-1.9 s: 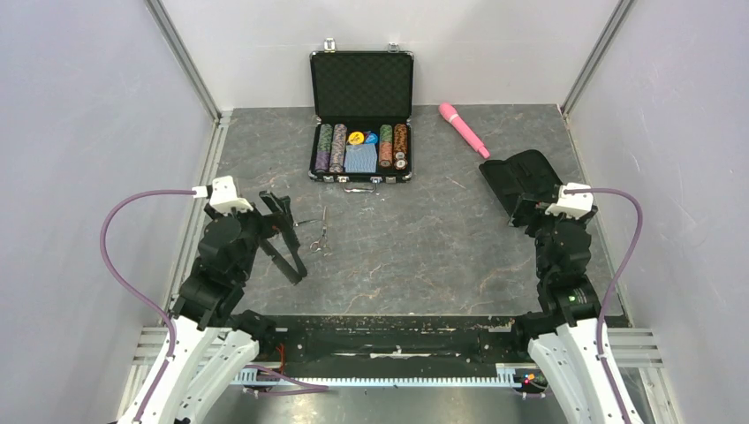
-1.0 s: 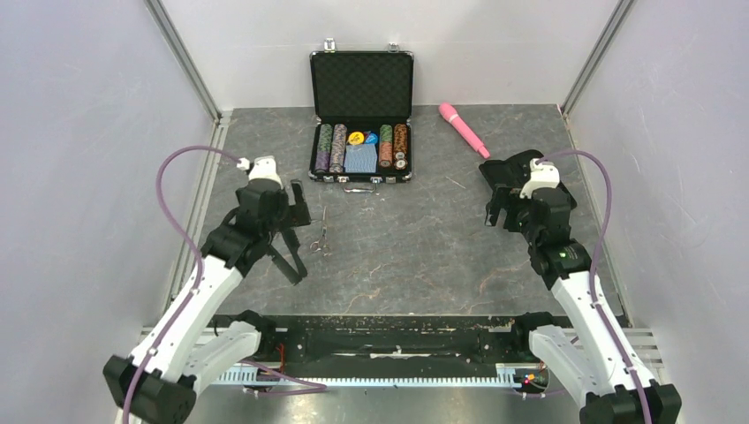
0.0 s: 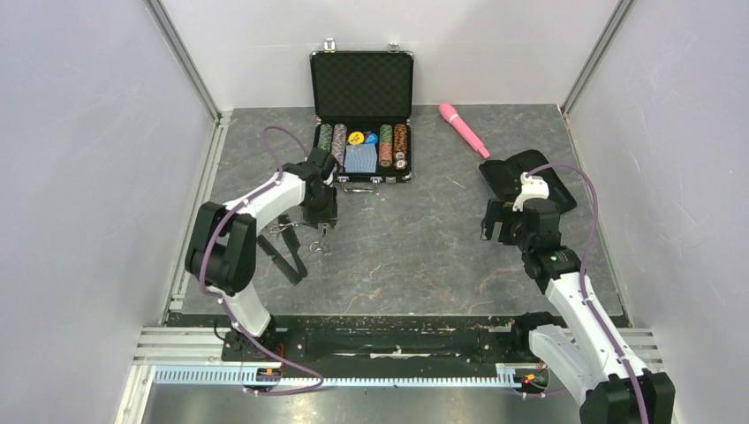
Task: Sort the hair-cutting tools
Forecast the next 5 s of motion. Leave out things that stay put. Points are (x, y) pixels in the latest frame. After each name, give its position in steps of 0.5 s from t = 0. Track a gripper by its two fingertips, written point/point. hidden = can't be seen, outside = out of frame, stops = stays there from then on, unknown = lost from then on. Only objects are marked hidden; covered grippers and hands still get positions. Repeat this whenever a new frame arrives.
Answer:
black zippered tool case: (528, 186) (528, 186) (528, 186) (528, 186) (528, 186) (527, 187) (506, 197) (472, 215) (438, 233) (416, 242) (415, 242)
silver scissors: (322, 234) (322, 234) (322, 234) (323, 234) (325, 229) (324, 226) (322, 227) (322, 227) (322, 228) (323, 228) (358, 223)
robot's left gripper: (318, 226)/(332, 226) (319, 229)/(329, 228) (324, 229)/(326, 229) (327, 230)/(329, 229) (328, 218)/(331, 218) (321, 209)/(323, 209) (320, 211)/(322, 210) (319, 210)/(321, 210) (320, 212)/(322, 212) (321, 211)/(323, 211) (353, 209)/(355, 208)
robot's right gripper: (484, 222)/(518, 223) (486, 222)/(520, 224) (488, 222)/(523, 225) (490, 221)/(524, 224) (489, 221)/(524, 224) (488, 196)/(521, 200) (474, 203)/(504, 207) (449, 212)/(477, 212) (379, 252)/(404, 248) (356, 260)/(380, 250) (358, 259)/(379, 244)

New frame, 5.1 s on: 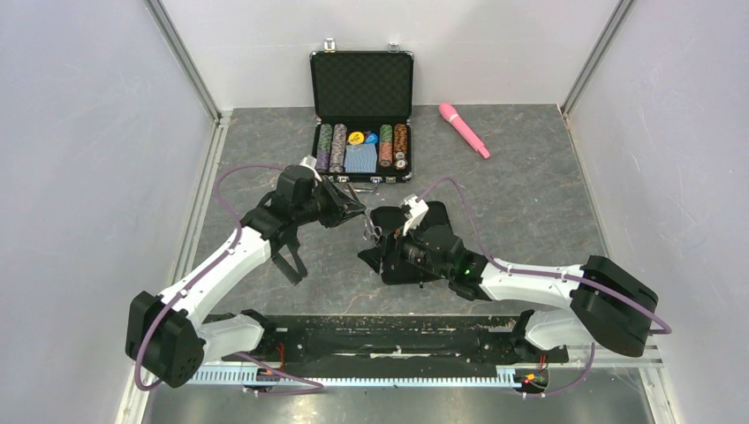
black zippered tool case: (414, 242) (414, 242) (414, 242) (414, 242) (415, 242) (413, 242) (392, 244) stops
silver scissors: (367, 221) (379, 223) (390, 226) (420, 229) (432, 240) (430, 251) (424, 254) (422, 260) stops
robot's left gripper: (362, 209)/(363, 207) (373, 211)/(374, 209) (362, 214)/(378, 201) (352, 216)/(376, 206) (364, 240)/(384, 233) (374, 236)/(376, 235) (350, 244)/(350, 244) stops
robot's right gripper: (359, 252)/(380, 239) (373, 237)/(377, 235) (388, 236)/(388, 236) (423, 246)/(424, 246) (431, 260)/(431, 260) (430, 270)/(430, 270) (426, 273)/(427, 273) (422, 278)/(422, 278) stops

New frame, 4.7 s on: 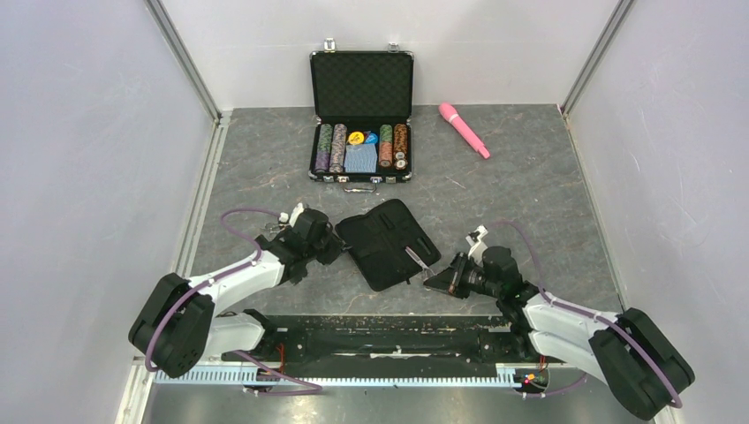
silver scissors: (423, 267) (423, 265) (420, 260) (421, 261) (421, 261) (421, 261) (418, 256) (414, 251) (413, 249) stops
robot's right gripper: (425, 284)/(425, 284) (422, 278)/(422, 278) (417, 272)/(426, 277) (431, 272)/(449, 273) (442, 278)/(452, 277) (442, 282)/(449, 281) (437, 276)/(441, 276) (434, 270)/(436, 269) (434, 267)/(436, 267) (430, 267)/(431, 267) (424, 262)/(426, 261)

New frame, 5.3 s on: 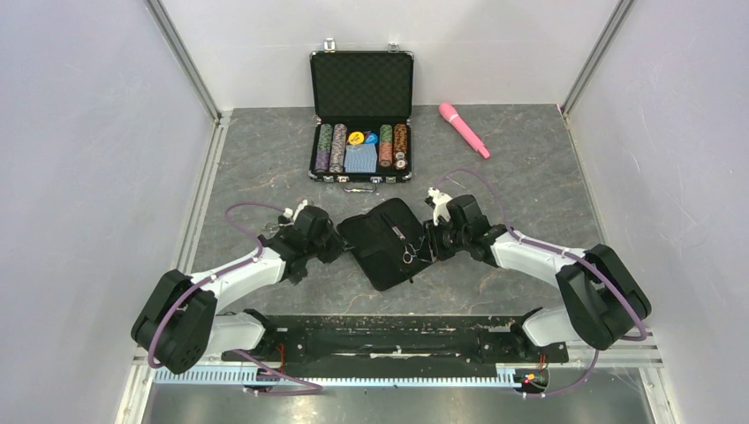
robot's left gripper: (351, 246)/(351, 246) (352, 247)/(352, 247) (352, 247)/(352, 247) (352, 247)/(352, 247) (351, 249)/(359, 243) (304, 216)/(335, 207) (276, 209)/(307, 209) (277, 225)/(290, 223) (282, 227)/(288, 226) (289, 226)/(289, 226) (270, 224)/(281, 221)
robot's right gripper: (418, 255)/(423, 253) (416, 250)/(425, 245) (424, 262)/(430, 259) (420, 258)/(422, 257) (416, 255)/(429, 247) (416, 247)/(440, 232) (422, 253)/(447, 237) (426, 249)/(453, 234) stops

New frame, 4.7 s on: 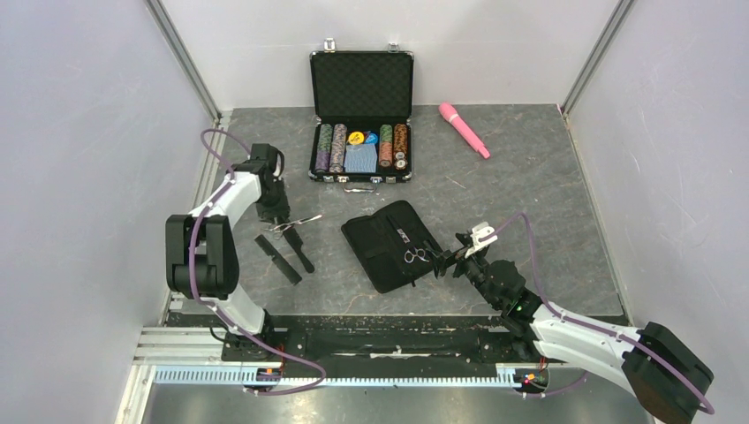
silver scissors: (294, 223) (294, 223) (294, 223) (294, 223) (294, 223) (294, 223) (295, 223) (279, 213) (284, 209) (294, 197) (333, 195)
robot's left gripper: (275, 222)/(285, 219) (263, 239)/(272, 233) (265, 234)/(271, 229) (272, 238)/(276, 235) (272, 235)/(276, 233) (274, 238)/(277, 236) (276, 237)/(277, 237) (265, 213)/(265, 213) (274, 208)/(274, 208) (287, 195)/(287, 195) (318, 189)/(318, 189)
robot's right gripper: (427, 248)/(454, 234) (427, 248)/(454, 234) (427, 248)/(454, 234) (426, 249)/(454, 234) (426, 249)/(454, 234) (426, 249)/(454, 234) (426, 249)/(454, 234) (425, 251)/(451, 236) (400, 243)/(422, 221) (377, 234)/(396, 207) (376, 229)/(396, 203)

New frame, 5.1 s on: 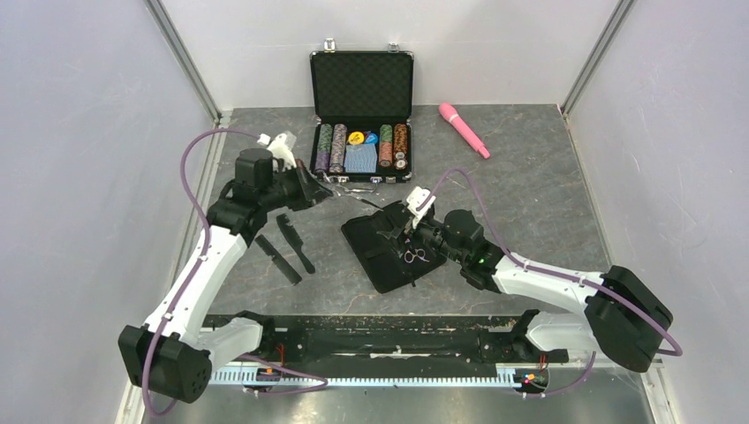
silver scissors: (348, 196) (366, 207) (371, 210) (374, 211) (376, 210) (375, 212) (373, 213) (369, 216) (348, 217) (309, 213) (290, 211)
robot's left gripper: (331, 193)/(331, 193) (354, 207)/(354, 207) (356, 205)/(356, 205) (351, 203)/(368, 204) (356, 194)/(365, 199) (363, 192)/(368, 199) (370, 202)/(372, 206) (371, 203)/(371, 203) (320, 194)/(320, 194) (282, 199)/(282, 199) (282, 199)/(282, 199)
robot's right gripper: (378, 232)/(397, 205) (377, 229)/(395, 202) (383, 223)/(384, 220) (380, 226)/(381, 226) (379, 229)/(379, 229) (376, 234)/(377, 234) (376, 235)/(376, 235) (374, 241)/(376, 231) (380, 239)/(392, 222) (360, 254)/(368, 243) (362, 263)/(363, 261)

